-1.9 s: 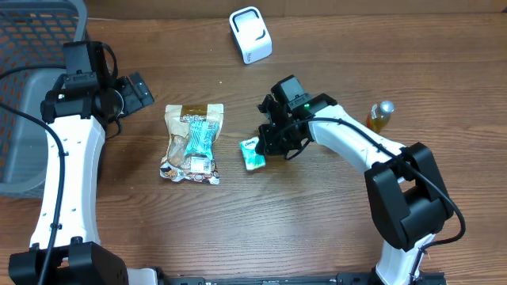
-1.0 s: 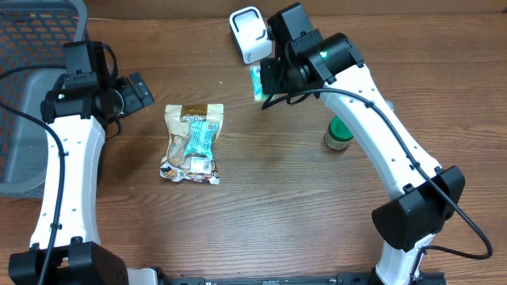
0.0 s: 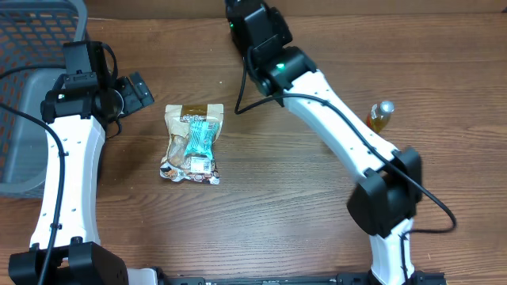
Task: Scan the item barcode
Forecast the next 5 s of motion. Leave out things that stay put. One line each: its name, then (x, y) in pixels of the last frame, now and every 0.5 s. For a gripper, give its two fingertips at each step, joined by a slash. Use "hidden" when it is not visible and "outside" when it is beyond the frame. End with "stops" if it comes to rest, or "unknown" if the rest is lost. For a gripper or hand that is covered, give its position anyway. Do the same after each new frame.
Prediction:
small teal and white tissue pack: hidden hidden hidden hidden hidden hidden (296, 128) (306, 143) stops
robot's right gripper: (262, 22)/(262, 22) (253, 30)/(253, 30) (269, 23)/(269, 23) (265, 30)/(265, 30) (270, 37)/(270, 37) (287, 65)/(287, 65) (299, 132)/(299, 132) (291, 133)/(311, 132) (238, 121)/(259, 123) (200, 136)/(224, 142) (197, 144)/(215, 150)

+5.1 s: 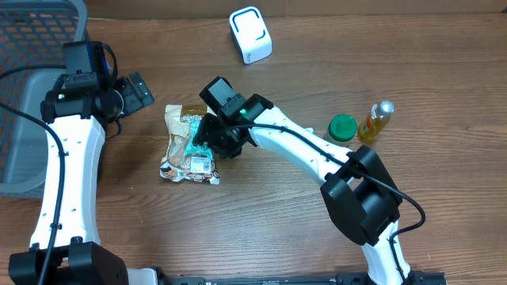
flat teal packet: (201, 139) (201, 139) (199, 140) (225, 142) (253, 145) (253, 146) stops
robot's right gripper: (198, 143)/(215, 150) (198, 144)/(212, 151) (207, 149)/(207, 149) (243, 144)/(243, 144) (271, 148)/(281, 149) (256, 145)/(269, 144) (253, 145)/(269, 142) (243, 147)/(279, 138) (253, 144)/(268, 140) (255, 152)/(267, 149) (251, 151)/(274, 146)

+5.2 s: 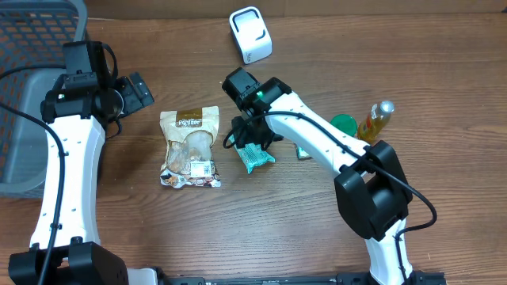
robot's right gripper: (243, 141)/(266, 136) (244, 145)/(261, 141) (244, 144)/(252, 143) (245, 149)/(258, 146) (251, 154)/(262, 151) (251, 155)/(263, 152) (252, 156)/(267, 152) (244, 143)/(259, 140) (243, 147)/(257, 145) (239, 136)/(254, 133) (244, 135)/(255, 134)

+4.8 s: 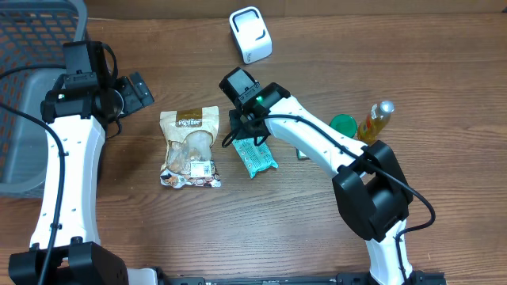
robot's right gripper: (241, 130)/(253, 128) (246, 141)/(257, 139) (240, 135)/(258, 132) (244, 135)/(253, 134) (240, 140)/(261, 137) (250, 144)/(272, 145) (263, 171)/(275, 176) (270, 166)/(280, 170) (267, 150)/(290, 154) (249, 142)/(285, 150) (248, 143)/(284, 150)

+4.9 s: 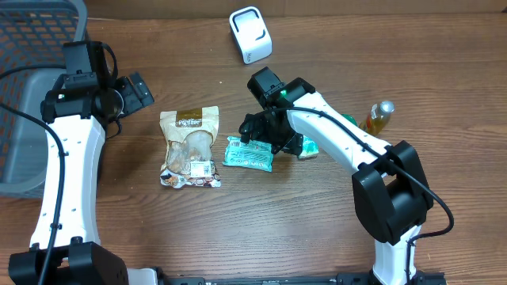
robot's right gripper: (248, 143)/(284, 150) (248, 143)/(284, 150) (248, 143)/(284, 150) (248, 143)/(284, 150) (248, 143)/(284, 150) (248, 142)/(284, 150) (238, 127)/(273, 135) (238, 127)/(273, 135) (245, 134)/(281, 142) (258, 134)/(293, 144) (258, 134)/(293, 144)

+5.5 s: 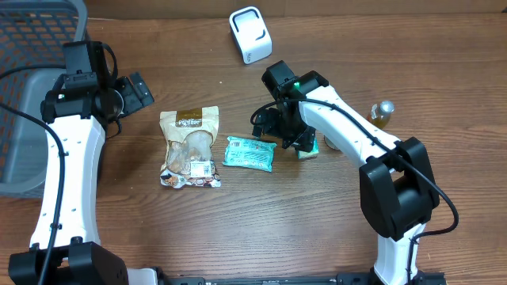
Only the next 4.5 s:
robot's right gripper: (260, 138)/(296, 148) (264, 145)/(299, 154) (256, 154)/(283, 162) (257, 151)/(280, 160) (255, 152)/(276, 160) (249, 154)/(267, 160) (249, 154)/(266, 160) (250, 155)/(267, 161) (252, 159)/(271, 165) (251, 158)/(266, 163)

